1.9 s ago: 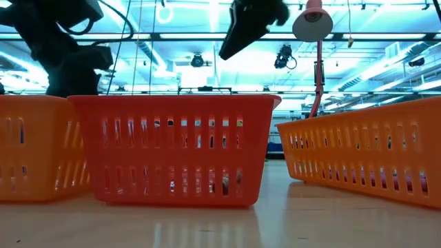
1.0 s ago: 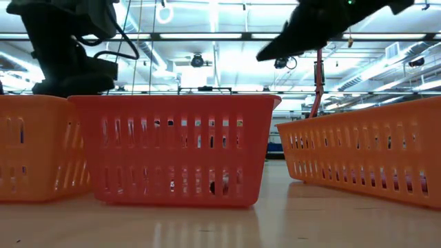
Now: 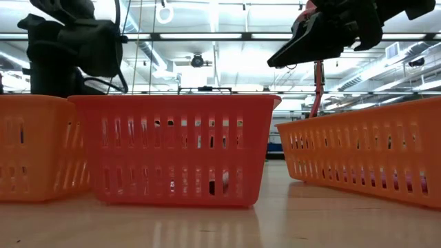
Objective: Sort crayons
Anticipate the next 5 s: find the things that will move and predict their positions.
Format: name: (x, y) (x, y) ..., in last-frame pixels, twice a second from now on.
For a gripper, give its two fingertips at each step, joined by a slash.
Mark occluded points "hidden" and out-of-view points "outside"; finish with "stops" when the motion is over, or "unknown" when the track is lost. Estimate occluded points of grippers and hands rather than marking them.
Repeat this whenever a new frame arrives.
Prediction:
pink crayon: hidden hidden hidden hidden hidden (245, 69) (263, 57) (271, 46) (274, 41) (273, 41) (273, 45)
robot's left gripper: (51, 160)/(63, 164) (46, 168)/(54, 170) (56, 165)/(57, 165) (122, 142)/(123, 142) (203, 88)/(205, 86) (260, 73)/(262, 69) (271, 59)/(274, 57) (271, 48)/(274, 45) stops
robot's right gripper: (274, 64)/(269, 64) (281, 61)/(274, 60) (282, 66)/(276, 64) (274, 77)/(271, 74) (288, 54)/(290, 55) (297, 39)/(299, 41) (304, 29)/(299, 38) (292, 37)/(288, 47) (278, 28)/(274, 41) (269, 32)/(267, 40) (266, 38)/(266, 40)

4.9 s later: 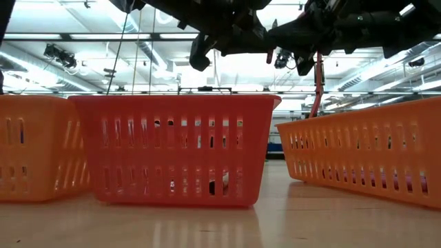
pink crayon: (272, 41) (275, 61) (323, 70) (369, 96) hidden hidden hidden hidden hidden hidden hidden
robot's left gripper: (272, 45)/(274, 43) (269, 48)/(282, 38) (229, 42)/(239, 36) (214, 60)/(220, 65) (210, 68)/(213, 76) (169, 70)/(170, 72) (155, 87)/(156, 91) (156, 87)/(157, 91) (157, 89)/(158, 93) stops
robot's right gripper: (267, 37)/(266, 39) (266, 52)/(266, 53) (307, 63)/(306, 67) (376, 102)/(376, 107) (370, 112)/(371, 122) (285, 74)/(288, 82) (242, 124)/(246, 126) (240, 154)/(241, 154) (248, 163)/(248, 162) (257, 170)/(257, 169) (261, 163)/(262, 163)

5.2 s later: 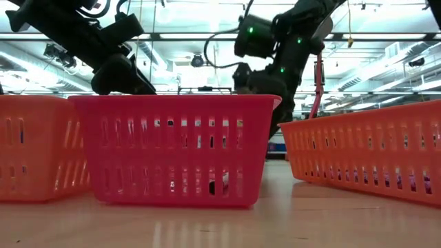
pink crayon: hidden (280, 87) (348, 80) hidden hidden hidden hidden hidden hidden hidden hidden
robot's left gripper: (156, 91)/(157, 96) (156, 91)/(157, 96) (157, 90)/(158, 95) (157, 89)/(159, 93) (160, 88)/(162, 91) (178, 91)/(179, 90) (215, 118)/(216, 116) (211, 142)/(212, 144) (217, 135)/(217, 137) (175, 149)/(173, 152) (157, 148)/(149, 152)
robot's right gripper: (256, 147)/(257, 147) (278, 88)/(279, 90) (347, 66)/(348, 69) (414, 122)/(418, 126) (347, 80)/(354, 93) (294, 114)/(296, 115) (279, 125)/(281, 125) (271, 102)/(273, 103) (268, 105)/(270, 106) stops

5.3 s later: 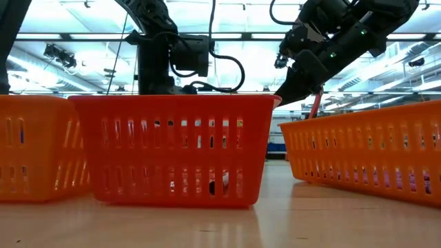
black crayon: hidden hidden hidden hidden hidden hidden (223, 56) (211, 103) (212, 162) (211, 184) (211, 184)
robot's left gripper: (162, 148)/(149, 151) (164, 154)/(152, 157) (160, 163)/(147, 166) (147, 167)/(140, 167) (145, 164)/(143, 164) (170, 129)/(168, 129) (219, 80)/(216, 81) (223, 114)/(218, 117) (229, 115)/(209, 127) (210, 96)/(201, 100) (197, 134)/(191, 138)
robot's right gripper: (267, 106)/(267, 107) (266, 103)/(266, 104) (265, 101)/(265, 103) (265, 101)/(265, 102) (265, 102)/(266, 103) (274, 109)/(274, 109) (275, 104)/(276, 104) stops

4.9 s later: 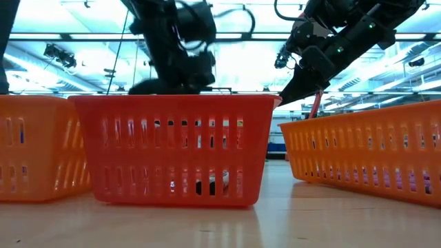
robot's left gripper: (196, 127)/(189, 130) (198, 148)/(190, 152) (196, 161)/(188, 164) (202, 149)/(194, 152) (205, 147)/(197, 150) (204, 157)/(197, 160) (199, 164)/(192, 166) (194, 165)/(193, 165) (199, 141)/(198, 141) (190, 122)/(190, 122) (193, 111)/(195, 111)
robot's right gripper: (275, 103)/(276, 104) (275, 103)/(276, 104) (276, 104)/(276, 105) (275, 105)/(276, 106) (274, 102)/(274, 104) (274, 102)/(274, 103) (273, 101)/(274, 103) (274, 101)/(274, 103) (274, 101)/(274, 103) (274, 103)/(274, 104) (280, 92)/(278, 95)

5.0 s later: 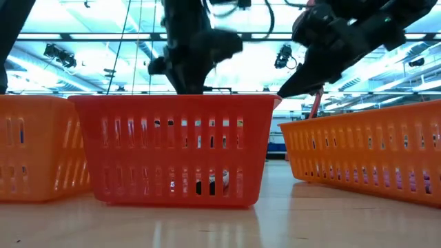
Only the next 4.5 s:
black crayon: (211, 184) (211, 184) (213, 184) (216, 184) (220, 184) stops
black crayon: hidden hidden (191, 120) (169, 181) (171, 181) stops
robot's left gripper: (193, 111)/(195, 111) (223, 76)/(226, 74) (208, 93)/(220, 88) (185, 83)/(198, 78) (200, 100)/(198, 104) (152, 145)/(142, 149) (160, 151)/(151, 154) (167, 160)/(157, 161) (164, 165)/(153, 165) (156, 171)/(154, 171)
robot's right gripper: (280, 92)/(278, 95) (299, 70)/(293, 73) (328, 46)/(316, 51) (325, 54)/(314, 58) (303, 57)/(296, 59) (302, 65)/(297, 68) (295, 66)/(292, 68) (301, 76)/(297, 78) (303, 77)/(299, 80) (307, 75)/(302, 77)

